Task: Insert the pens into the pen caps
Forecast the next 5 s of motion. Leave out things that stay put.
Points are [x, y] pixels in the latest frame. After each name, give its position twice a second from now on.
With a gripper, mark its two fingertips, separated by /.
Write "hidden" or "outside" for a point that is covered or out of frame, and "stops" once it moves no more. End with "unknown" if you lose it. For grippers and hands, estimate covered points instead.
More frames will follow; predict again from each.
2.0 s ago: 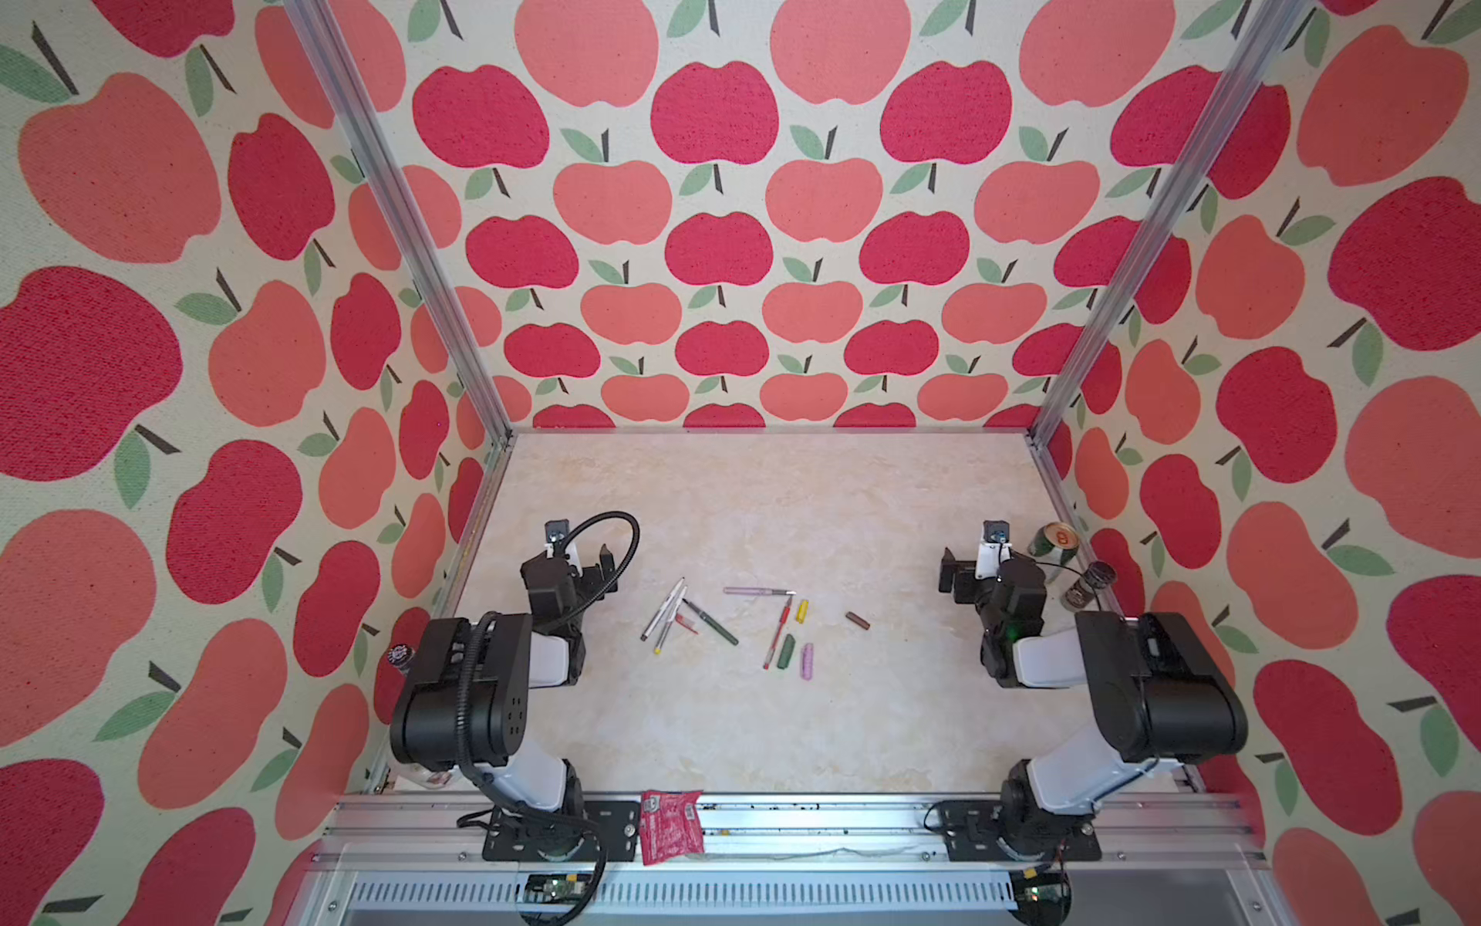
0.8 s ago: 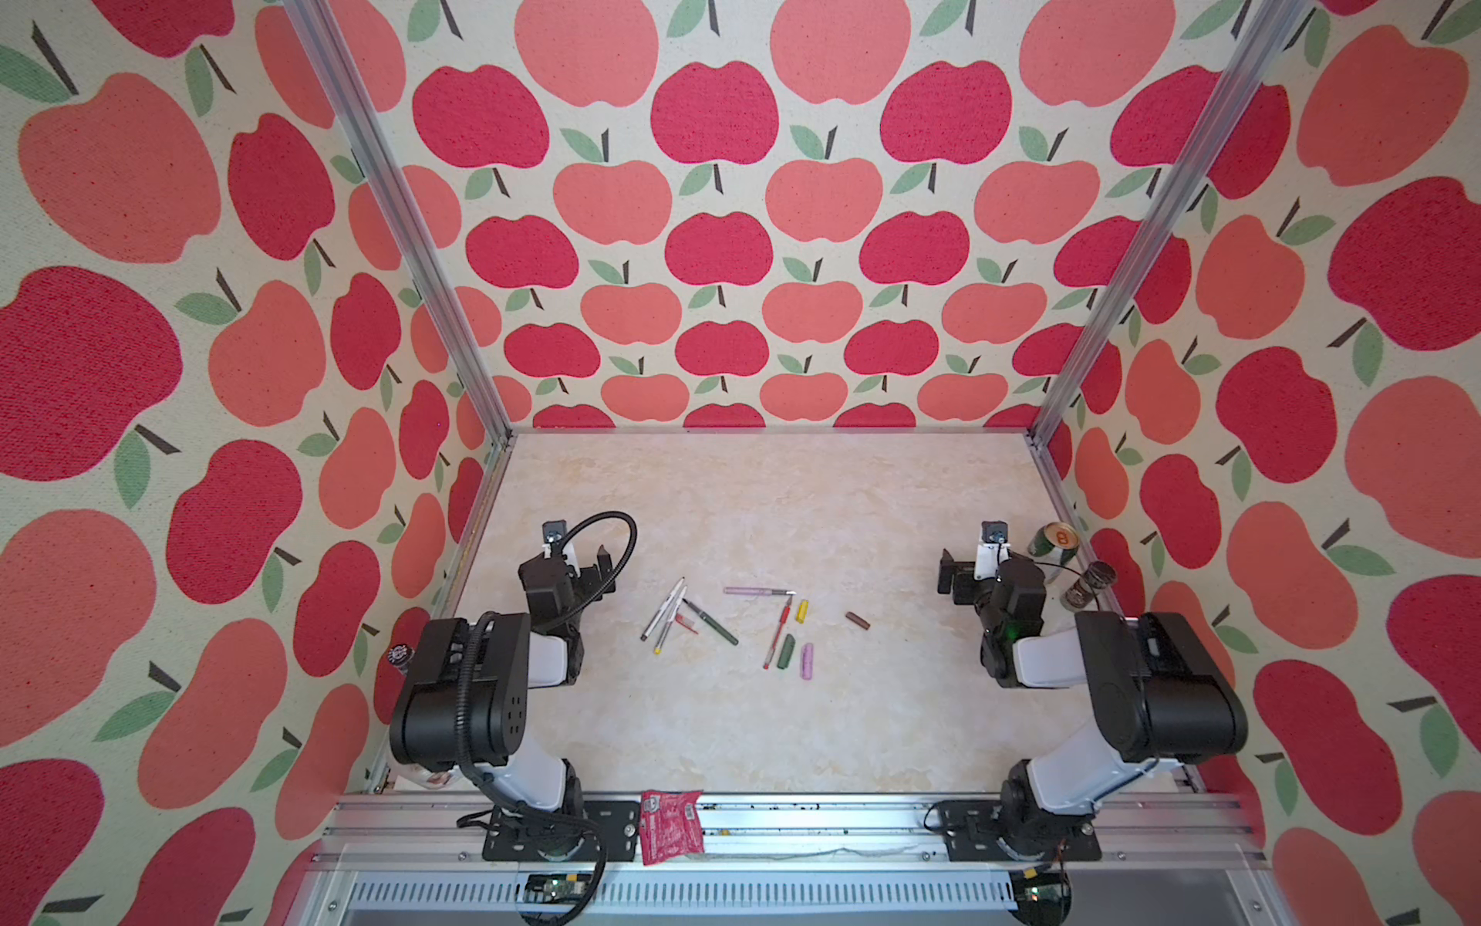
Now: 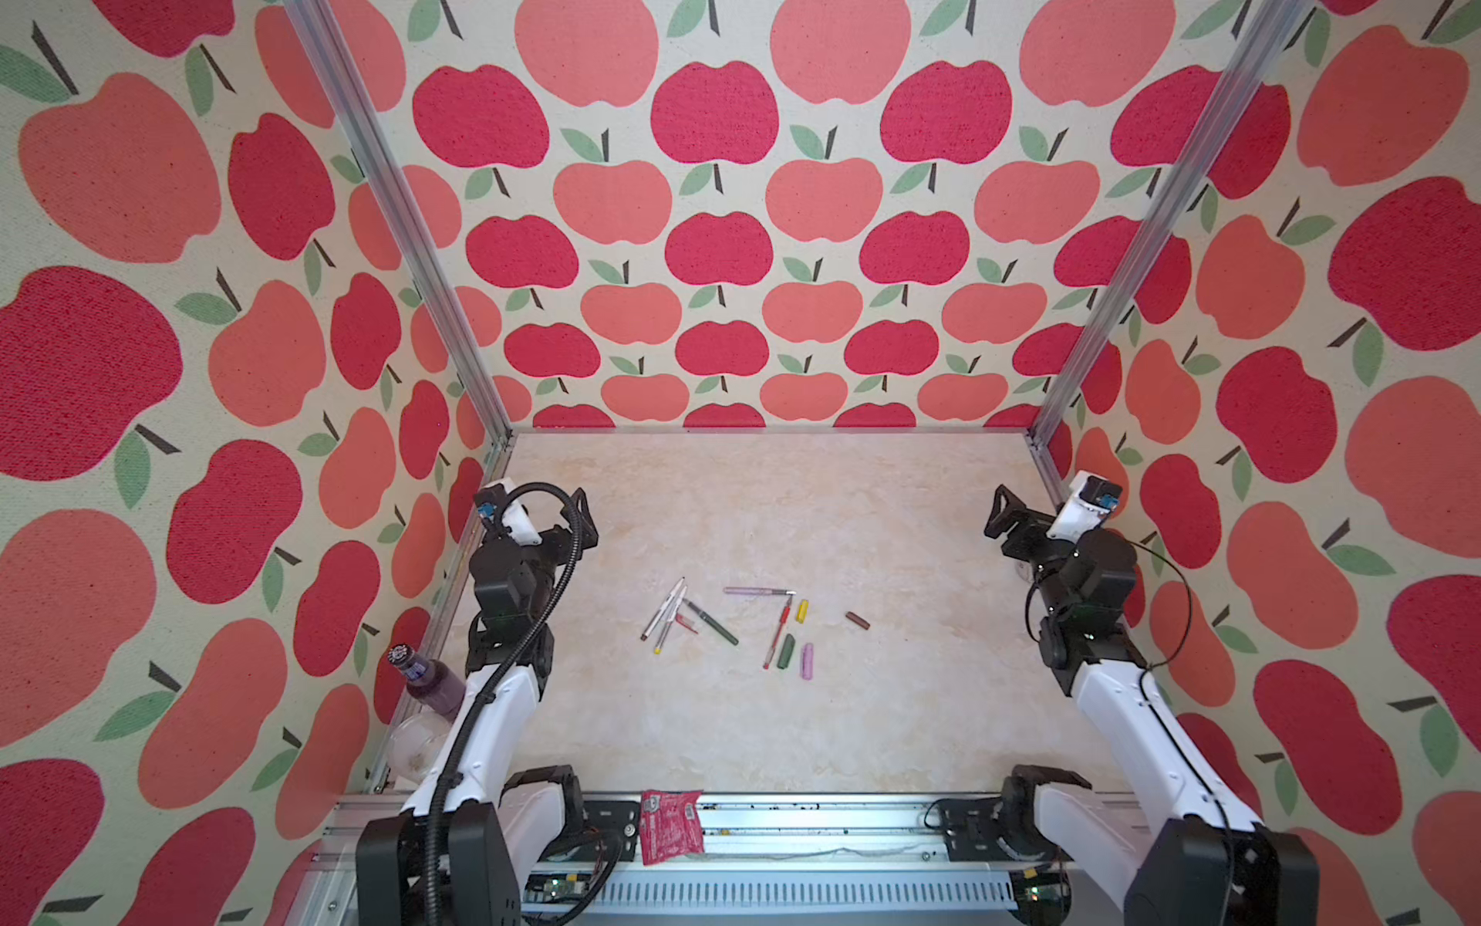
pink pen: [754, 590] [754, 590] [754, 590] [754, 590] [754, 590] [754, 590] [754, 588] [756, 538] [774, 531] stops
left gripper: [544, 493]/[581, 488] [608, 510]/[637, 503] [738, 590]/[754, 581] [752, 609]/[770, 590] [758, 601]/[771, 584] [755, 598]/[763, 585] [752, 595]/[759, 583] [754, 551]/[759, 543] [774, 543]/[776, 536] [788, 544]/[788, 537] [790, 546]/[790, 539]
right gripper: [997, 486]/[1027, 495] [910, 504]/[937, 499] [884, 563]/[903, 549] [879, 589]/[897, 572] [880, 597]/[896, 579] [881, 597]/[897, 579] [882, 597]/[898, 579] [870, 580]/[886, 567] [817, 549]/[831, 539] [782, 525]/[794, 517] [775, 516]/[785, 512]

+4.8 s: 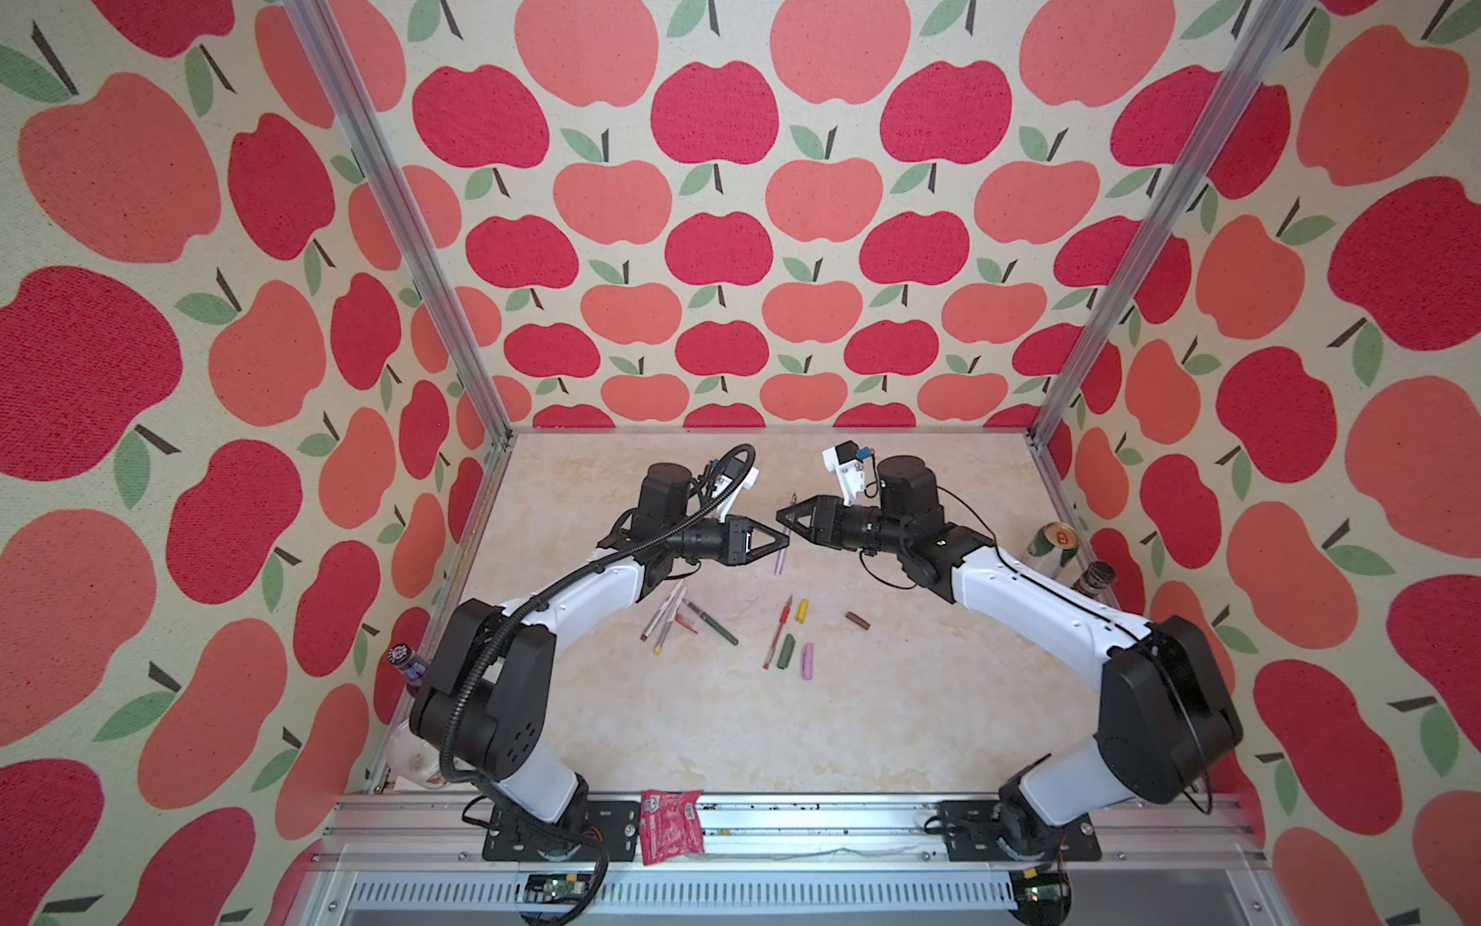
pink pen: [784, 535] [784, 536] [783, 540] [761, 540] [736, 572] [743, 593] [744, 593] [746, 593] [751, 596] [761, 598] [788, 601]
pink pen cap: [808, 662] [808, 662] [808, 662] [808, 662] [808, 662] hidden hidden hidden hidden hidden [840, 526]
left gripper: [789, 544]/[789, 537] [792, 549]/[792, 542] [792, 554]/[792, 547] [771, 556]/[772, 549] [745, 590]/[745, 583] [752, 607]/[752, 600] [753, 607]/[753, 600] [756, 607]/[756, 600] [760, 609]/[760, 603] [770, 613]/[771, 606] [795, 618]/[797, 611]
right gripper: [775, 516]/[787, 512] [775, 516]/[783, 512] [774, 520]/[782, 514] [806, 554]/[818, 544] [810, 657]/[817, 632] [801, 674]/[817, 660] [801, 668]/[816, 658] [800, 664]/[813, 657] [800, 660]/[809, 655] [810, 636]/[816, 629] [826, 564]/[830, 557]

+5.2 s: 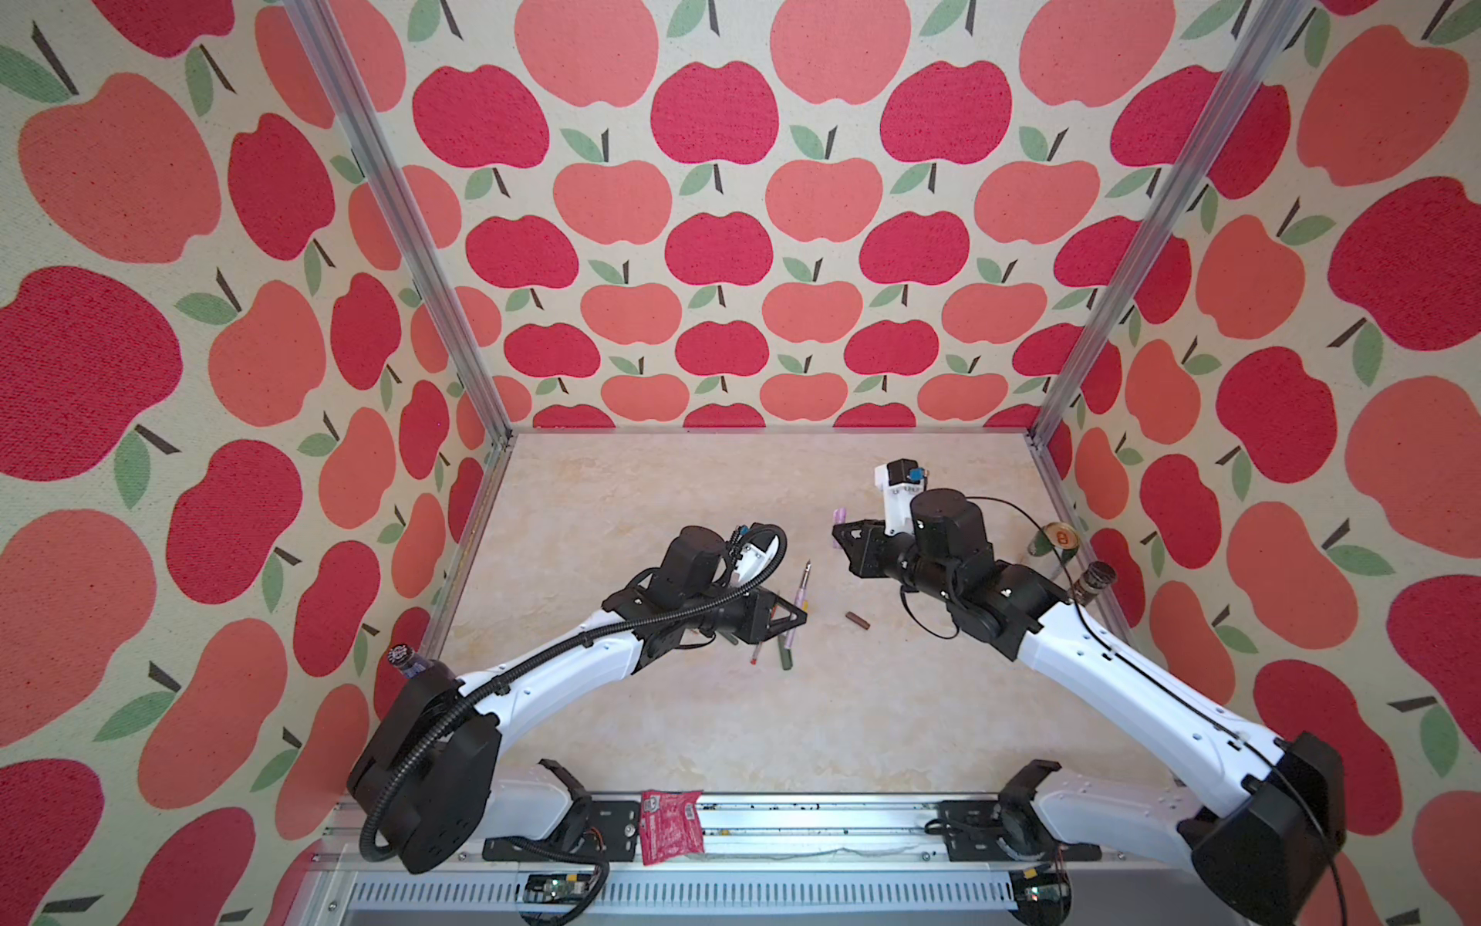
pink pen cap: [840, 526] [836, 528] [832, 530] [828, 532] [828, 536] [824, 542] [824, 549] [810, 556] [810, 565] [808, 560] [805, 546]
right gripper: [833, 535]/[835, 528] [830, 536]/[832, 529] [827, 538]/[829, 531] [824, 539]/[826, 532] [822, 543]/[824, 536] [819, 549]/[822, 542] [817, 553]/[819, 546] [824, 546]/[833, 537] [808, 551]/[812, 544] [805, 549]/[808, 542] [803, 537]/[808, 530]

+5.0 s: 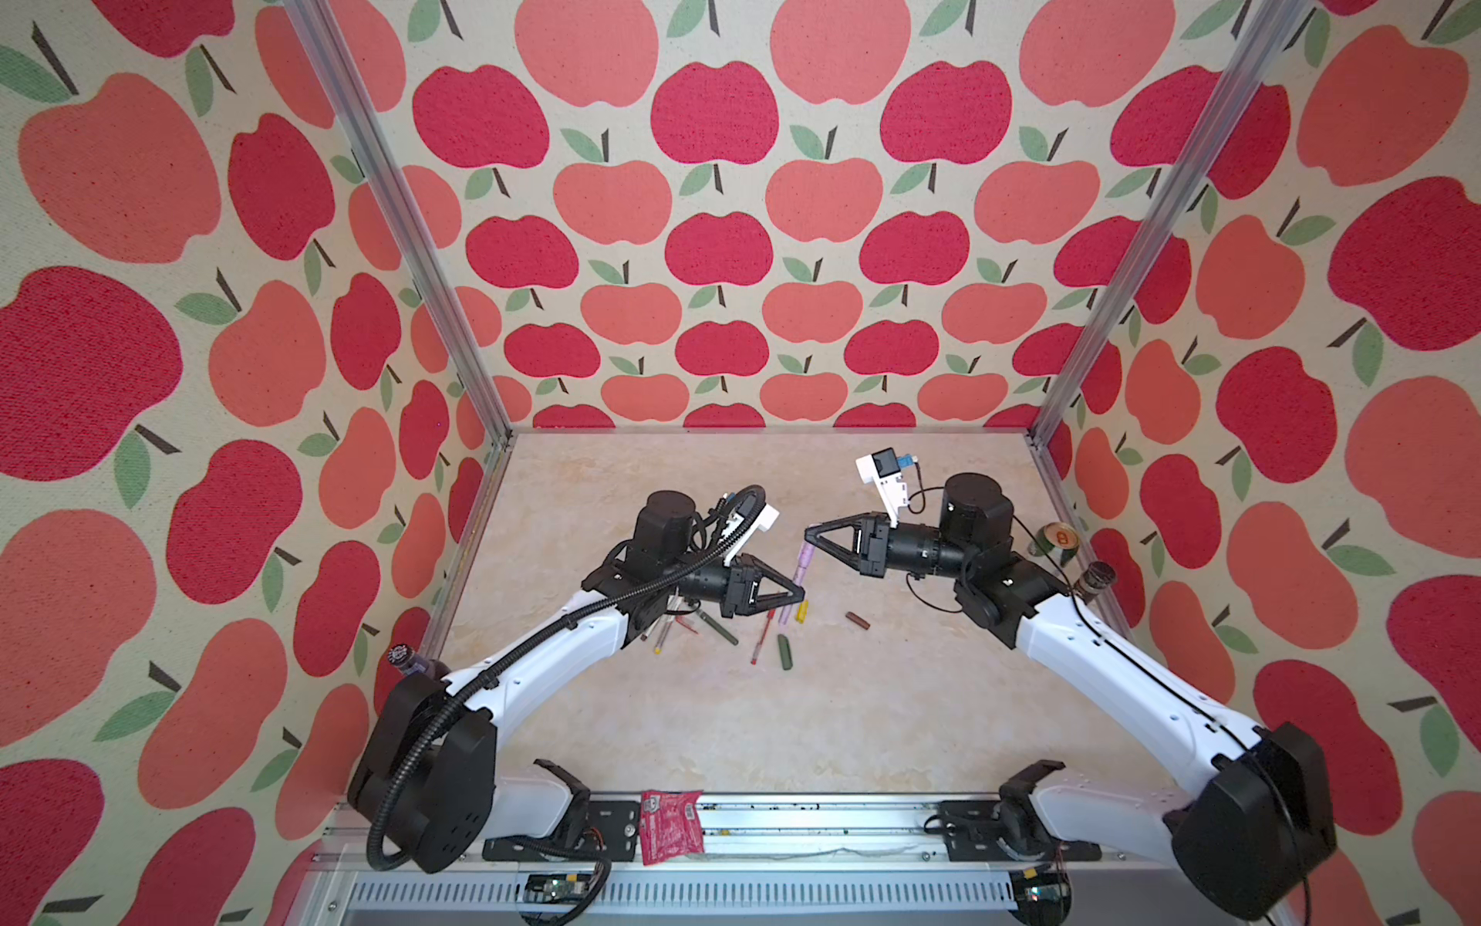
pink pen: [794, 583] [794, 570] [773, 567] [757, 560] [743, 550] [734, 547] [737, 554] stops
pink pen cap: [805, 546] [807, 531] [784, 530] hidden hidden hidden hidden [743, 539] [743, 539] hidden hidden
left gripper: [803, 600]/[805, 593] [803, 584]/[805, 577] [781, 577]/[783, 570] [759, 572]/[766, 567] [740, 566]/[750, 564] [725, 564]/[742, 564] [723, 567]/[750, 565] [746, 525]/[767, 518] [719, 581]/[733, 565] [711, 601]/[729, 584] [704, 620]/[726, 603]
right gripper: [803, 537]/[808, 530] [807, 537]/[815, 528] [858, 511]/[872, 496] [875, 519]/[891, 505] [880, 537]/[896, 526] [884, 549]/[900, 539] [886, 549]/[902, 539] [877, 560]/[895, 550] [844, 588]/[860, 574] stops

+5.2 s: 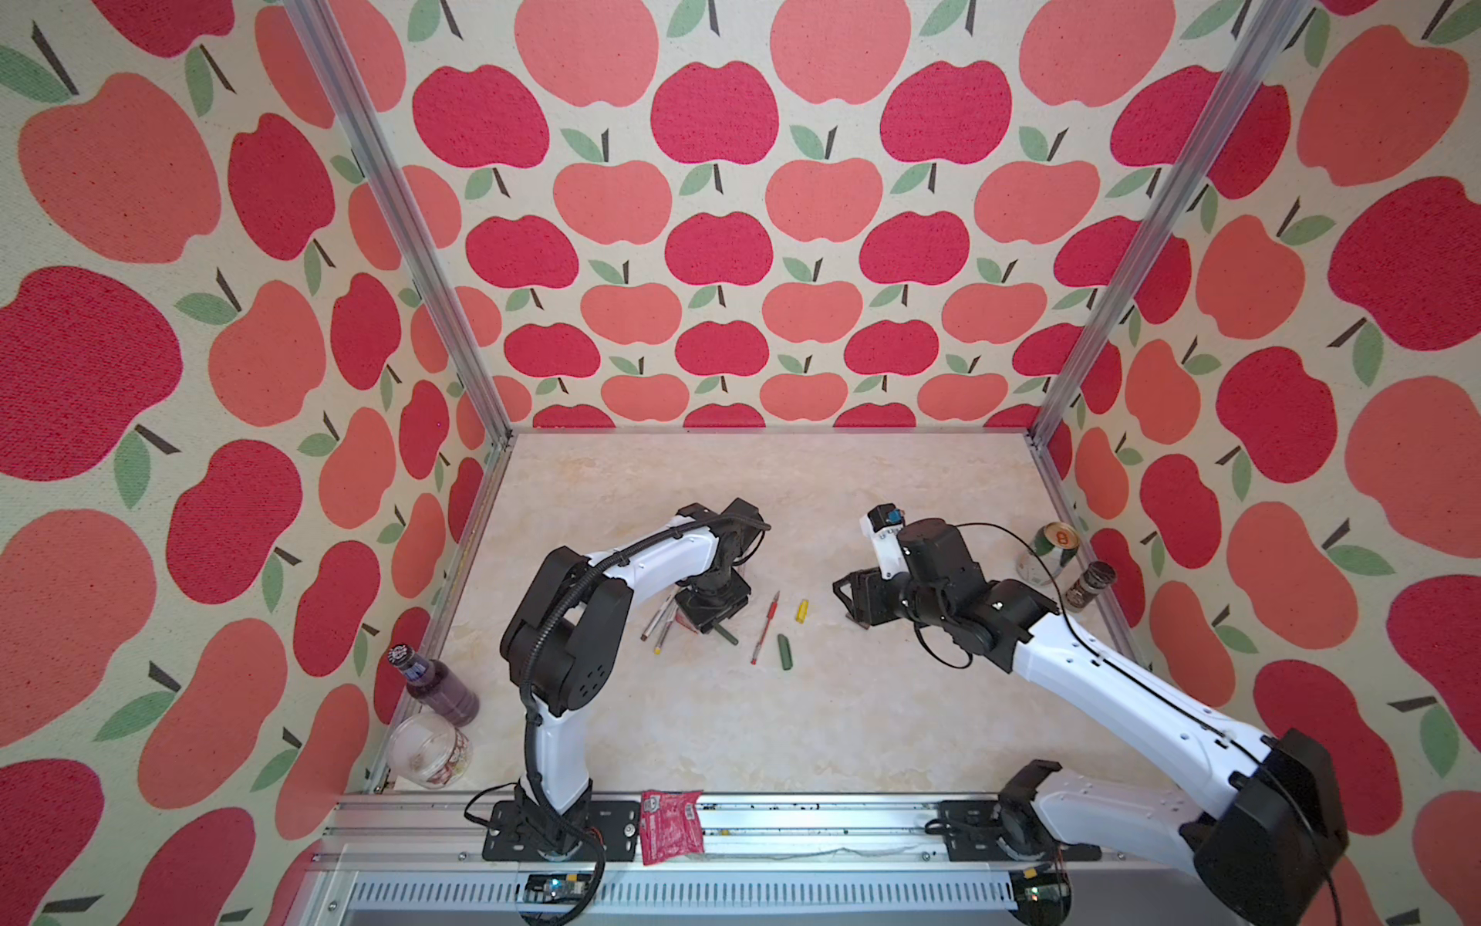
green pen: [710, 620] [710, 620] [711, 618] [732, 595] [774, 568] [804, 571] [810, 569] [810, 567] [770, 561] [710, 558] [694, 569]
left gripper: [701, 627]/[724, 611] [706, 629]/[720, 618] [709, 626]/[718, 619] [733, 606]/[738, 599] [778, 583]/[778, 576] [806, 587]/[806, 580] [815, 586]/[815, 579] [817, 583]/[817, 576] [779, 577]/[779, 570] [721, 571]/[721, 565] [705, 583]/[705, 576]
right gripper: [833, 588]/[849, 576] [839, 585]/[855, 573] [841, 582]/[857, 571] [842, 570]/[859, 560] [830, 556]/[847, 548] [800, 561]/[812, 552] [795, 557]/[805, 548] [795, 551]/[804, 544] [794, 581]/[806, 570] [786, 634]/[803, 618] [768, 664]/[785, 652]

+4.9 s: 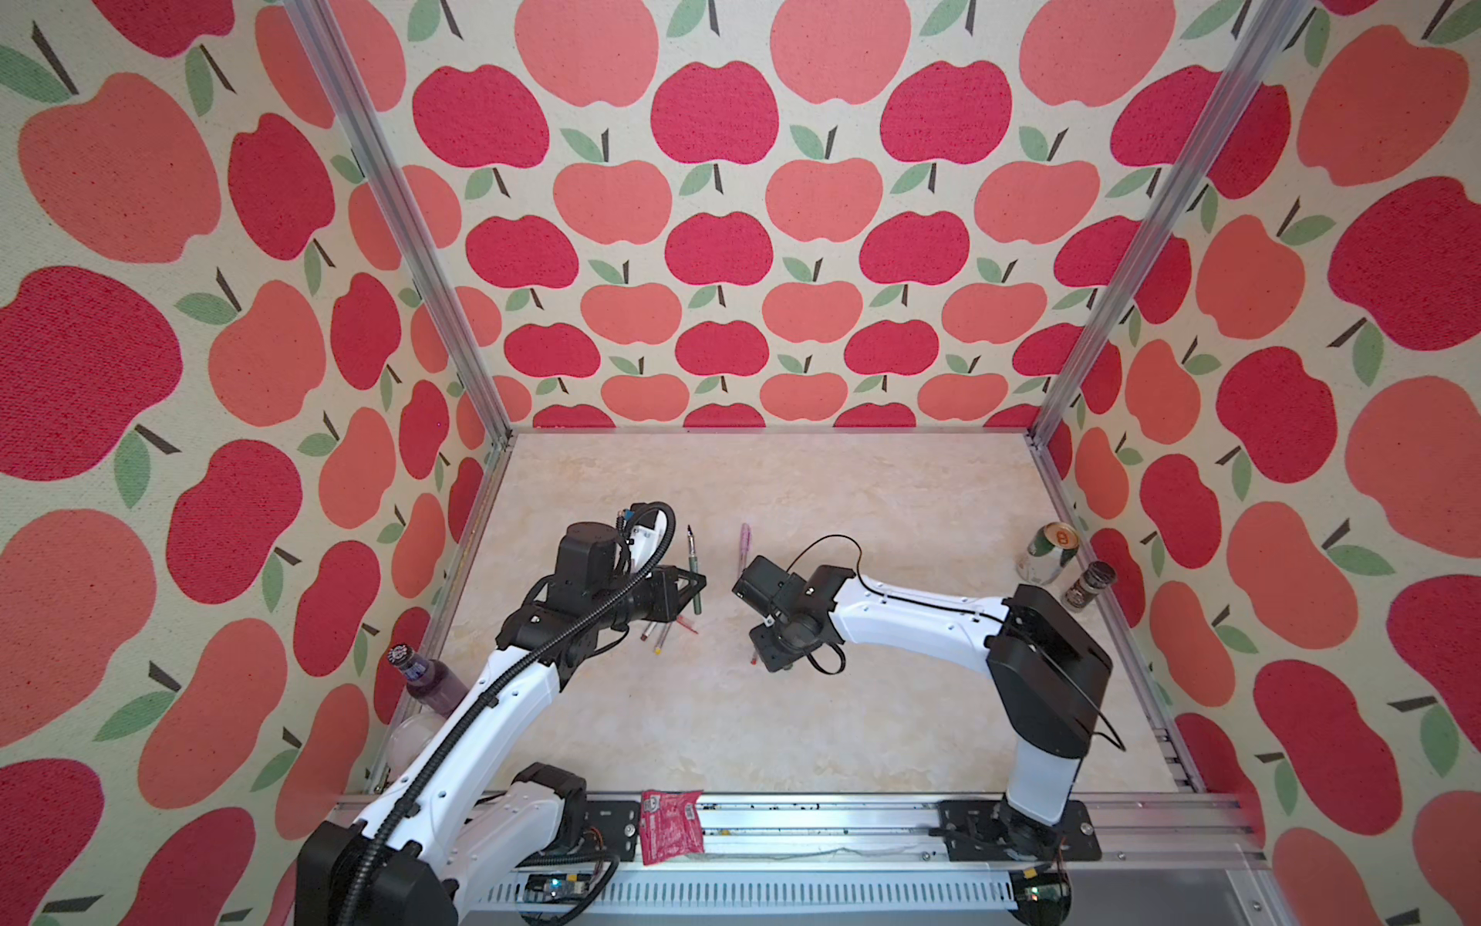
green pen: [694, 569] [692, 569] [697, 569] [751, 588] [811, 608] stops
left gripper: [706, 583]/[706, 576] [703, 583]/[703, 576] [708, 583]/[708, 576] [761, 603]/[762, 596] [818, 624]/[820, 617] stops
right gripper: [766, 664]/[784, 651] [775, 664]/[787, 655] [780, 662]/[789, 655] [806, 595]/[811, 588] [829, 525]/[832, 519] [826, 532]/[829, 525] stops

